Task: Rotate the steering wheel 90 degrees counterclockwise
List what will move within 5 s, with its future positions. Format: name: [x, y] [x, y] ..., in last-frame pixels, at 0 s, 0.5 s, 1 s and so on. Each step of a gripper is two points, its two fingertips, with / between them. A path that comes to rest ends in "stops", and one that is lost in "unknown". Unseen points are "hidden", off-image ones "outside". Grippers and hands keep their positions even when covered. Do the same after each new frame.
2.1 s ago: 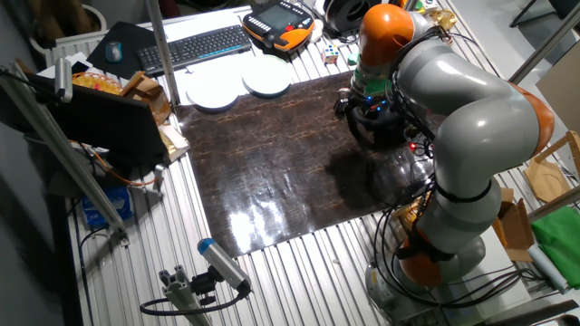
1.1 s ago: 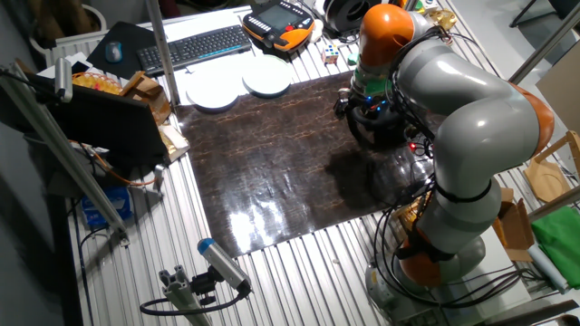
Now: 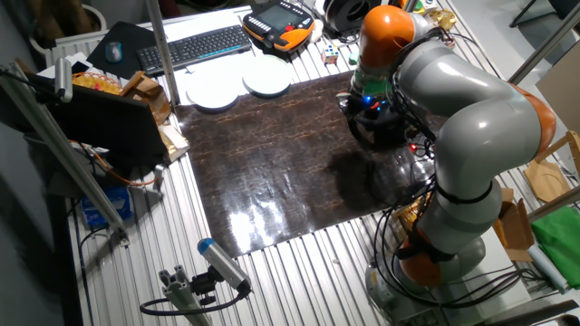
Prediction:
black robot gripper: [370, 111]/[390, 104] [370, 111]/[390, 103] [371, 109]/[391, 101] [372, 106]/[391, 98] [374, 103]/[392, 94] [378, 101]/[395, 91] [379, 101]/[396, 91] [382, 99]/[397, 88] [385, 97]/[398, 84] [387, 95]/[398, 81] [385, 94]/[395, 78]

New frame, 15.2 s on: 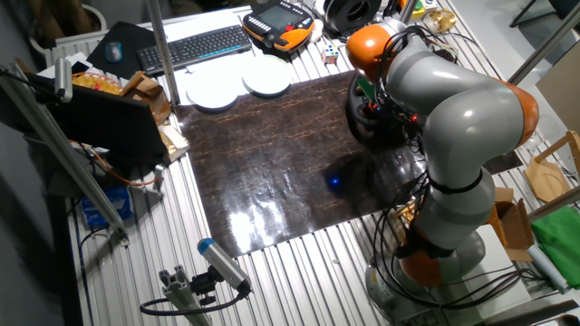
black robot gripper: [403, 106]/[410, 90] [404, 107]/[410, 91] [404, 108]/[411, 92] [405, 108]/[411, 92] [405, 108]/[411, 93] [405, 106]/[409, 95] [406, 103]/[408, 98] [407, 101]/[409, 97] [407, 99]/[409, 94] [408, 96]/[410, 92] [409, 93]/[410, 89]

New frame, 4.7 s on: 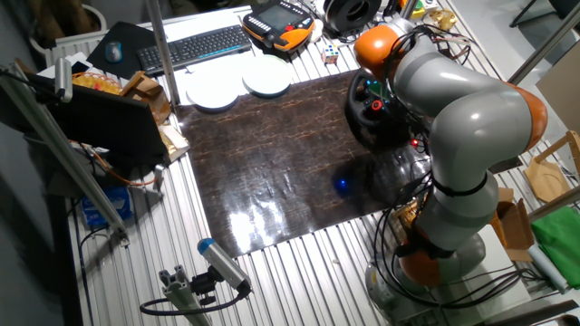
black robot gripper: [409, 95]/[410, 91] [408, 93]/[409, 88] [408, 92]/[408, 87] [408, 90]/[408, 85] [407, 87]/[406, 82] [405, 82]/[404, 78] [403, 78]/[401, 74] [400, 74]/[398, 71] [399, 73]/[396, 69] [397, 70]/[394, 67] [394, 68]/[391, 65]

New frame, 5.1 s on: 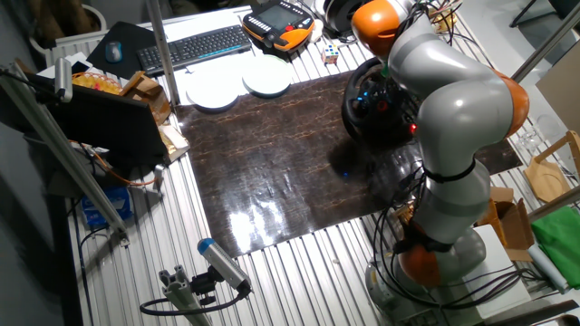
black robot gripper: [393, 68]/[391, 64] [393, 69]/[390, 65] [393, 70]/[390, 66] [393, 69]/[391, 65] [394, 70]/[389, 64] [398, 72]/[387, 62] [401, 72]/[386, 60] [401, 70]/[385, 58] [398, 70]/[382, 58] [393, 76]/[378, 63] [394, 86]/[381, 72]

